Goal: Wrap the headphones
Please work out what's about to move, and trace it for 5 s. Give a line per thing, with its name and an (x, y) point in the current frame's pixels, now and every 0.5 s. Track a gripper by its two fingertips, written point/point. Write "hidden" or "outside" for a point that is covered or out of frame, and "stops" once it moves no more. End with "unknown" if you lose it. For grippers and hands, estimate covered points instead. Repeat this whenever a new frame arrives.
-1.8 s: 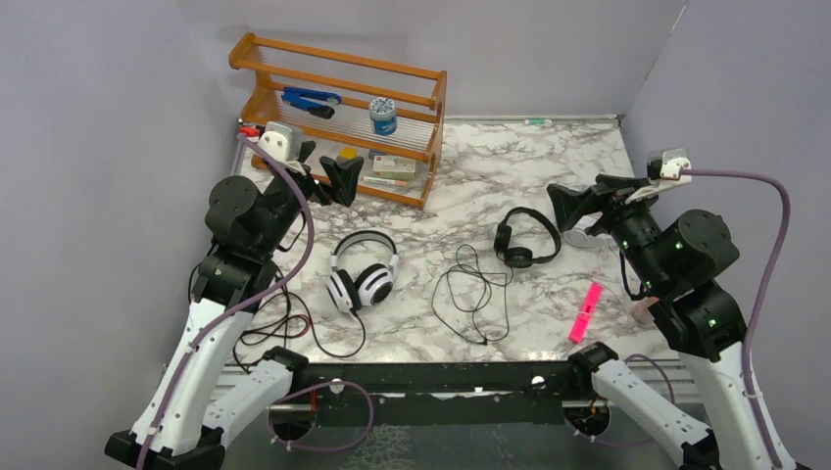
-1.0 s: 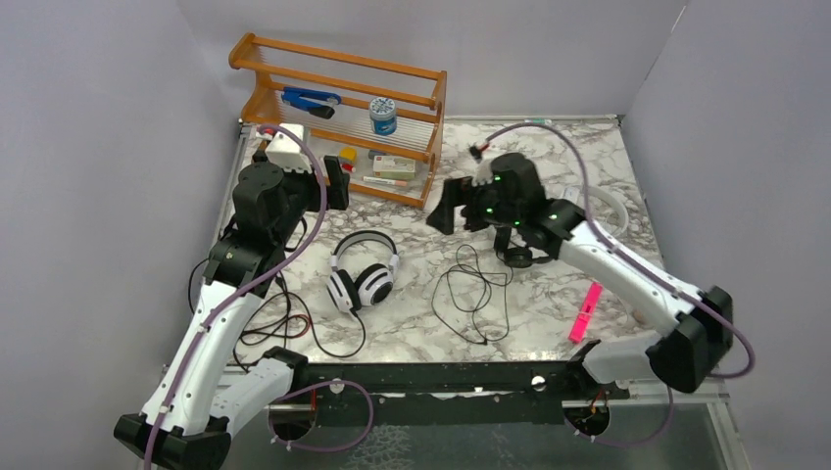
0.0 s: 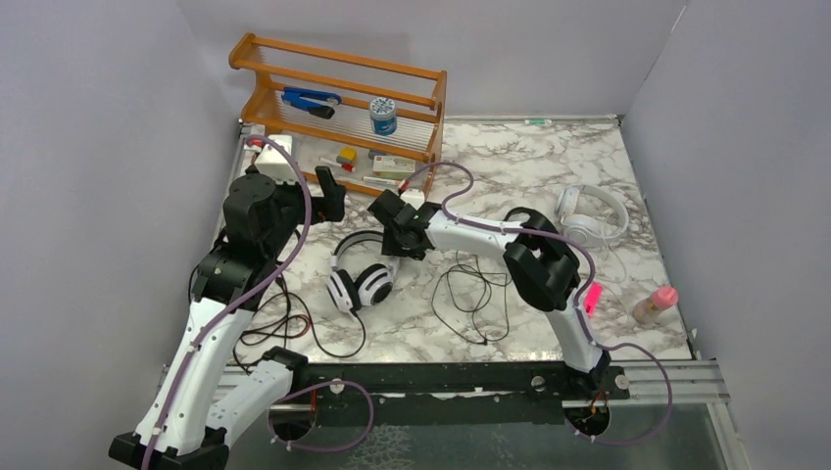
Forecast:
white and black headphones with cable: (362, 271) (386, 260) (401, 262) (408, 265) (396, 252) (379, 203) (382, 152) (390, 129) (393, 124) (382, 149) (370, 189)
robot's left gripper: (300, 184)/(343, 186) (321, 191)/(361, 192) (353, 221)/(387, 223) (361, 239)/(382, 242) (358, 236)/(360, 236) (331, 209)/(333, 209) (331, 141)/(333, 141) (345, 121)/(347, 121) (349, 112)/(351, 112) (345, 124)/(346, 124) (315, 182)/(317, 182)
robot's right gripper: (388, 252)/(403, 254) (402, 235)/(404, 234) (403, 219)/(406, 216) (398, 227)/(400, 222) (389, 213)/(411, 183) (455, 184)/(492, 164) (438, 230)/(460, 207) (415, 220)/(428, 200) (400, 209)/(403, 185) (427, 196)/(427, 195) (474, 153)/(475, 153)

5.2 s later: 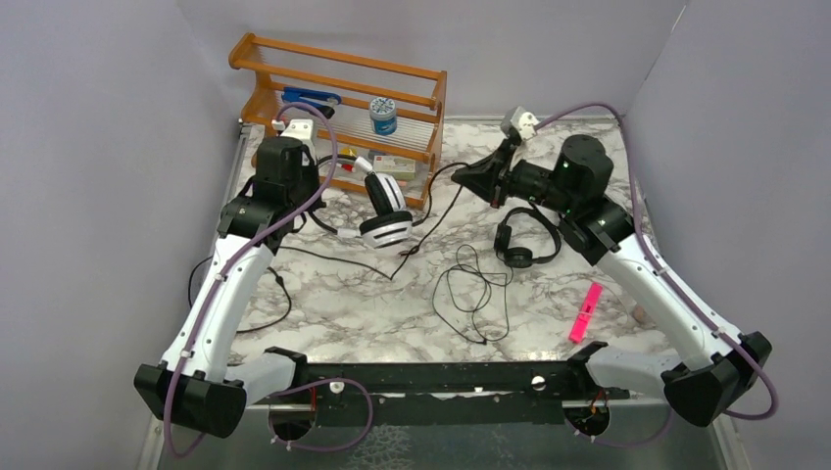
white and black headphones with cable: (367, 204) (360, 173) (365, 153) (382, 121) (388, 110) (394, 145) (401, 173) (425, 188) (445, 202) (425, 244) (399, 252)
robot's left gripper: (316, 188)/(317, 188) (301, 172)/(303, 171) (315, 165)/(317, 164) (338, 128)/(339, 127) (345, 105)/(346, 104) (360, 110)/(362, 110) (376, 147)/(377, 147) (399, 159)/(401, 159) (421, 167)/(422, 167) (395, 203)/(396, 204) (356, 208)/(358, 209)
robot's right gripper: (455, 172)/(455, 171) (413, 200)/(414, 200) (385, 239)/(386, 237) (386, 248)/(399, 224) (372, 245)/(379, 221) (388, 221)/(388, 220) (393, 202)/(393, 201) (387, 214)/(388, 213) (390, 210)/(390, 210) (430, 187)/(431, 187) (430, 196)/(430, 195)

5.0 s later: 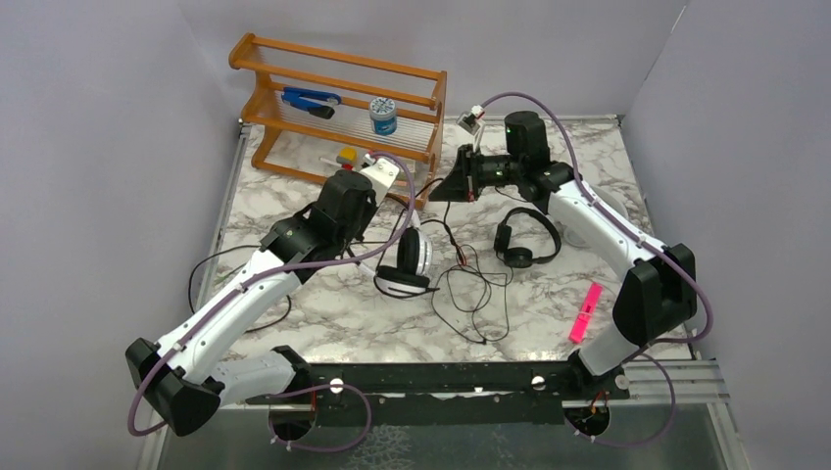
white and black headphones with cable: (399, 252) (400, 240) (401, 245) (398, 248) (396, 236) (396, 214) (395, 194) (393, 181) (393, 179) (391, 191) (388, 202)
robot's left gripper: (355, 208)/(357, 209) (342, 199)/(344, 199) (343, 206)/(344, 207) (345, 210)/(347, 211) (342, 215)/(344, 215) (339, 197)/(341, 197) (339, 182)/(340, 182) (328, 171)/(330, 171) stops
robot's right gripper: (430, 196)/(430, 196) (434, 209)/(434, 209) (438, 204)/(439, 203) (442, 193)/(442, 193) (443, 186)/(444, 186) (415, 211)/(415, 211) (391, 242)/(393, 240) (404, 237)/(416, 219) (416, 220)/(434, 195) (419, 216)/(425, 209) (444, 196)/(444, 195)

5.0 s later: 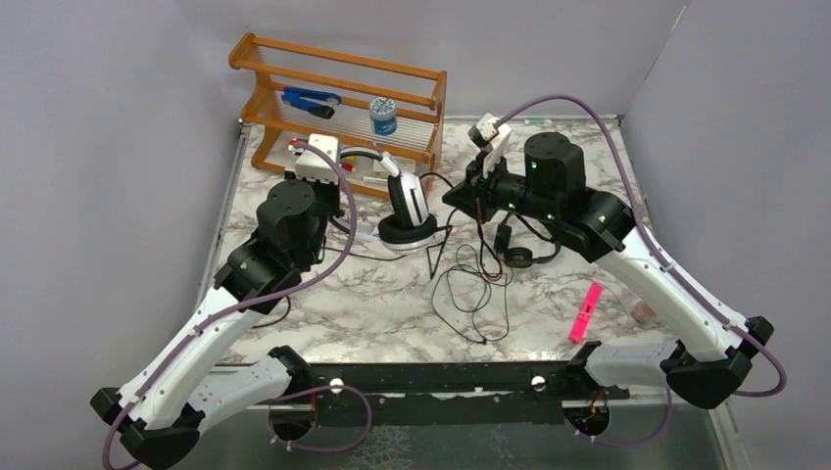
white and black headphones with cable: (388, 203) (386, 203) (362, 193) (379, 135) (409, 108) (412, 99) (410, 94) (406, 91) (440, 134) (448, 206) (436, 243)
robot's left gripper: (328, 169)/(330, 169) (324, 174)/(325, 174) (292, 187)/(294, 187) (307, 128)/(309, 127) (340, 102)/(342, 102) (339, 95)/(341, 94) (338, 90)/(340, 89) (343, 88)/(344, 87) (428, 125)/(429, 124) (449, 191)/(450, 192) (392, 207)/(393, 208)
robot's right gripper: (444, 196)/(445, 195) (431, 234)/(431, 234) (459, 228)/(461, 227) (439, 251)/(451, 247) (437, 235)/(450, 223) (460, 247)/(468, 235) (471, 252)/(484, 238) (470, 258)/(471, 255) (442, 254)/(442, 253) (455, 226)/(455, 225) (471, 196)/(471, 195)

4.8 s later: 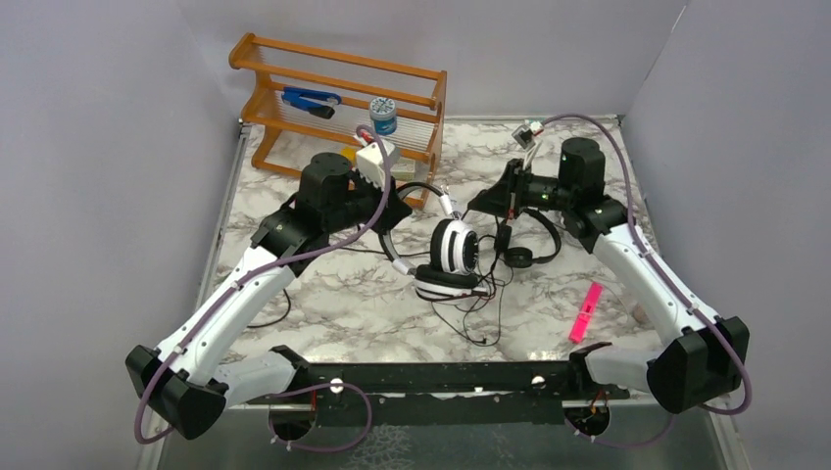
white and black headphones with cable: (436, 248) (436, 234) (435, 221) (428, 188) (431, 159) (416, 152) (405, 145) (402, 139) (400, 137) (398, 129) (399, 95)
robot's left gripper: (411, 209)/(413, 209) (380, 198)/(382, 198) (368, 181)/(370, 181) (367, 168)/(369, 169) (365, 148)/(366, 148) (349, 142)/(351, 142) (341, 141)/(342, 140) (340, 138)/(341, 137) (338, 138)/(339, 137) (337, 143)/(338, 142) (333, 91)/(334, 90)
robot's right gripper: (470, 202)/(471, 202) (464, 205)/(464, 205) (444, 208)/(444, 208) (408, 227)/(410, 227) (416, 234)/(424, 221) (421, 229)/(435, 208) (436, 204)/(456, 183) (455, 181)/(480, 164) (469, 154)/(496, 136) (442, 203)/(464, 172) (425, 234)/(440, 213)

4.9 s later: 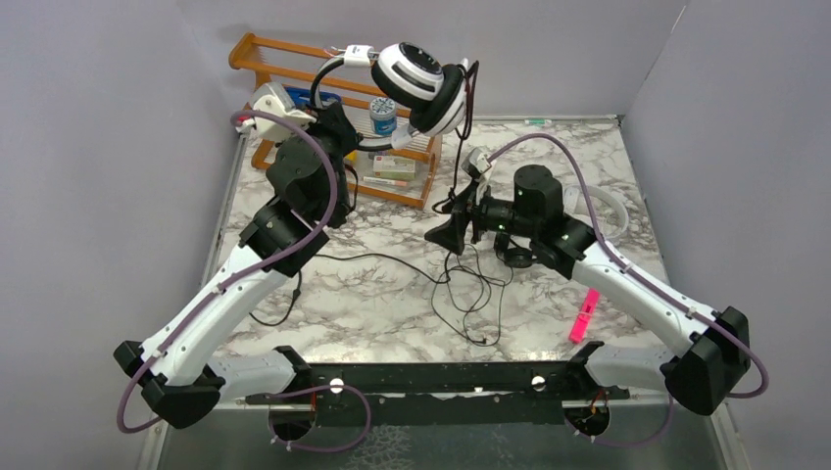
white and black headphones with cable: (399, 95) hidden hidden hidden (328, 9) (343, 35) (352, 78) (361, 121) (379, 170) (390, 201) (404, 213)
robot's left gripper: (334, 104)/(335, 103) (313, 37)/(315, 35) outside outside (254, 14)/(255, 13) (288, 48)/(289, 46) (295, 58)/(297, 57) (308, 130)/(310, 129) (333, 153)/(334, 153) (375, 162)/(376, 163) (382, 144)/(383, 145)
robot's right gripper: (425, 235)/(440, 209) (427, 214)/(427, 214) (446, 257)/(446, 257) (462, 271)/(463, 271) (433, 226)/(452, 206) (401, 177)/(412, 149) (405, 166)/(405, 166) (476, 147)/(476, 146) (475, 167)/(476, 166) (452, 164)/(453, 164) (435, 190)/(435, 190)

